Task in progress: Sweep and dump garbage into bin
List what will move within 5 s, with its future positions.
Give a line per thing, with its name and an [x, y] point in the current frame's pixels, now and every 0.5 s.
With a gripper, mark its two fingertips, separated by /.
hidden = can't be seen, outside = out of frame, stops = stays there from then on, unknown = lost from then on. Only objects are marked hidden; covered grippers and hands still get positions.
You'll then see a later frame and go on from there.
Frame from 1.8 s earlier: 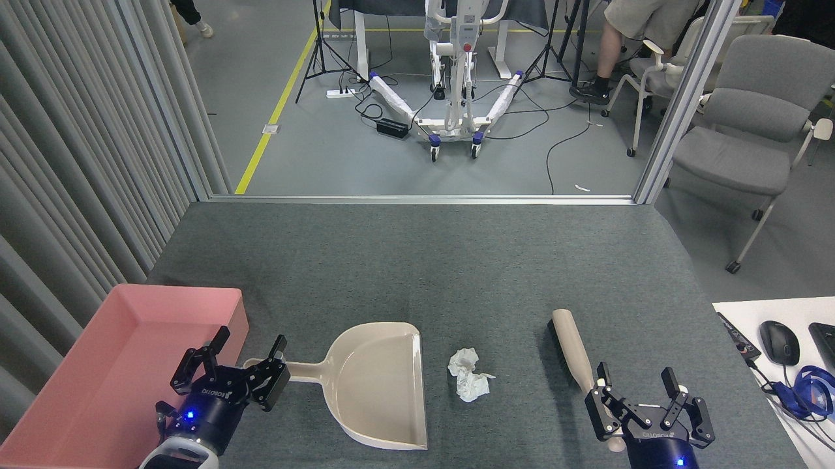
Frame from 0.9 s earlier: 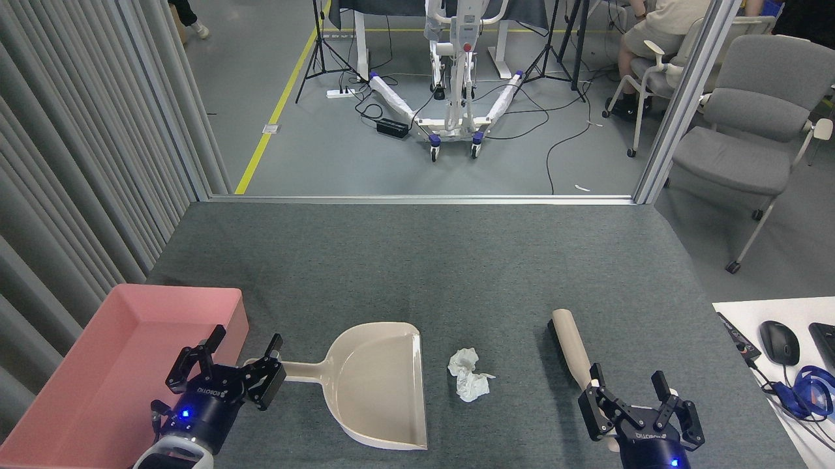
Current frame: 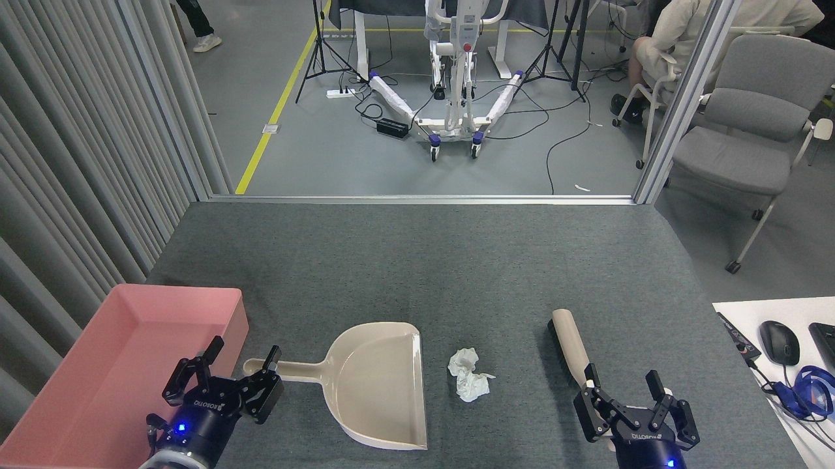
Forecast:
beige hand brush: [581, 370] [581, 370] [581, 370] [581, 370] [581, 370] [581, 370] [581, 370] [581, 370] [578, 370] [569, 372] [549, 374]
robot's left gripper: [225, 343]/[277, 351] [226, 339]/[279, 346] [244, 352]/[276, 341] [289, 364]/[302, 349] [289, 375]/[292, 354] [304, 398]/[308, 374] [289, 400]/[296, 373] [278, 397]/[287, 369] [277, 390]/[287, 361] stops
robot's right gripper: [649, 371]/[592, 365] [642, 376]/[586, 370] [640, 399]/[583, 394] [632, 416]/[577, 409] [625, 416]/[570, 409] [624, 417]/[570, 411] [617, 414]/[569, 409] [619, 414]/[571, 409] [602, 408]/[586, 407] [588, 411]/[588, 411] [571, 411]/[571, 411]

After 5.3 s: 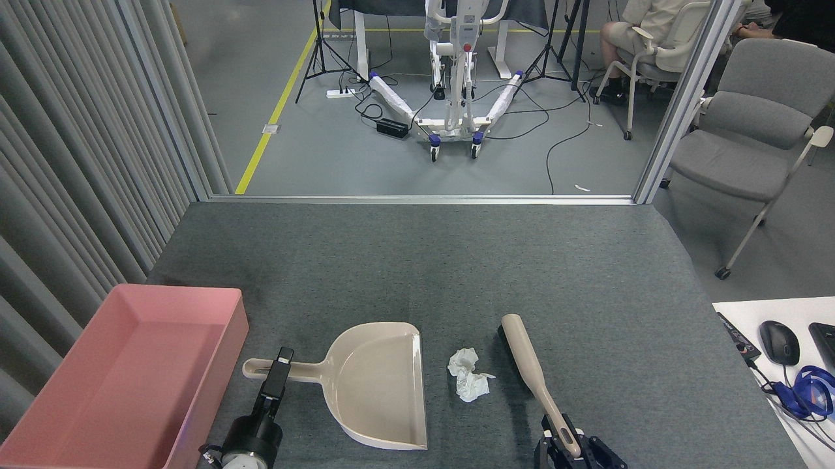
beige dustpan: [365, 384] [365, 384] [364, 384] [363, 388] [364, 388] [364, 387] [364, 387] [365, 386] [364, 382] [356, 351] [283, 314]
beige hand brush: [532, 377] [514, 388] [456, 396] [389, 399] [434, 374] [538, 363] [576, 365] [582, 375] [584, 382] [584, 387] [585, 388]
crumpled white paper: [463, 362] [463, 362] [426, 369] [357, 393] [349, 393] [350, 391] [350, 390] [350, 388] [350, 385] [342, 357] [270, 322]
crumpled white paper: [472, 386] [472, 386] [432, 393] [366, 416] [363, 412] [372, 403] [373, 401] [373, 400] [373, 397] [366, 367] [293, 334]
robot's left gripper: [278, 384]/[288, 356] [279, 366]/[284, 352] [279, 368]/[282, 360] [282, 363]/[282, 363] [283, 362]/[284, 359] [278, 376]/[283, 355] [273, 382]/[276, 367] [269, 378]/[270, 375] [270, 373]/[270, 373] [260, 349]/[260, 349] [168, 318]/[168, 318]
robot's right gripper: [555, 415]/[555, 415] [537, 430]/[537, 430] [476, 438]/[476, 438] [404, 448]/[404, 448] [446, 416]/[446, 416] [565, 404]/[565, 404] [600, 408]/[600, 408] [602, 419]/[602, 419] [605, 423]/[605, 423] [604, 429]/[604, 429] [616, 431]/[595, 430]

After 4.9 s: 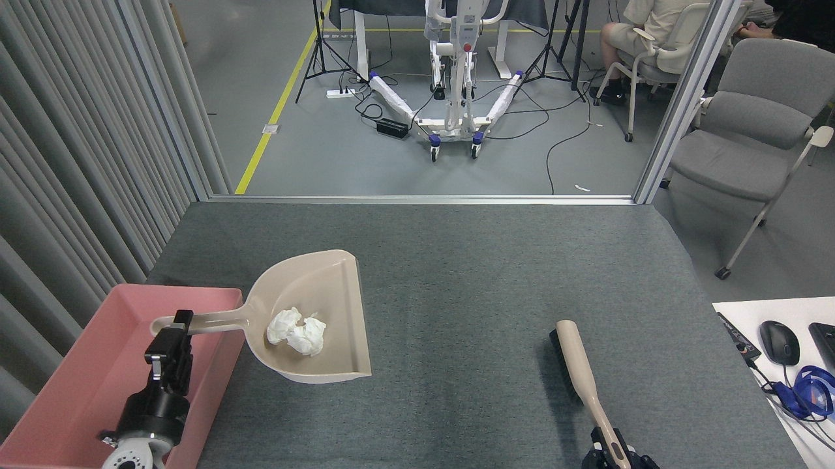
beige dustpan: [296, 317] [220, 300] [151, 320] [86, 329] [60, 328] [53, 329] [55, 305] [143, 281] [285, 307] [366, 351] [370, 384]
crumpled white paper: [283, 326] [207, 308] [138, 329] [71, 341] [40, 340] [117, 381] [165, 398] [174, 397] stops
crumpled white paper: [307, 336] [230, 322] [165, 344] [101, 355] [74, 359] [148, 396] [183, 413] [184, 413] hidden [184, 413] [184, 413]
robot's left gripper: [187, 323]/[187, 323] [94, 301]/[94, 301] [3, 319]/[3, 319] outside outside outside outside outside [185, 295]/[185, 295] [278, 322]/[278, 322] [279, 354]/[279, 354]
robot's right gripper: [610, 430]/[598, 429] [629, 435]/[592, 431] [640, 429]/[591, 424] [651, 426]/[601, 421] [677, 408]/[623, 402] [702, 402]/[644, 397] [711, 401]/[651, 396] [719, 402]/[656, 397] [721, 404]/[652, 399] [713, 404]/[646, 400] [699, 406]/[636, 403]

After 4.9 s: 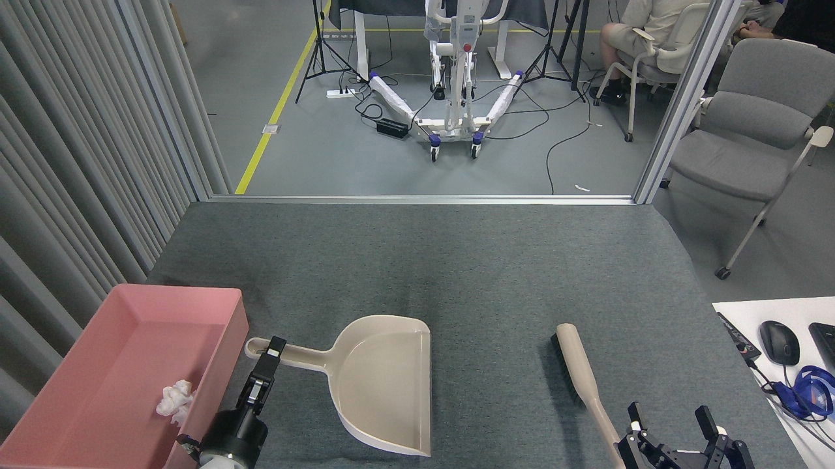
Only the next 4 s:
robot's left gripper: [278, 350]/[278, 350] [286, 362]/[286, 362] [266, 370]/[273, 356] [257, 385]/[271, 356] [260, 397]/[274, 368] [270, 391]/[288, 369] [248, 362]/[294, 366] [208, 353]/[262, 361] [201, 363]/[254, 371]

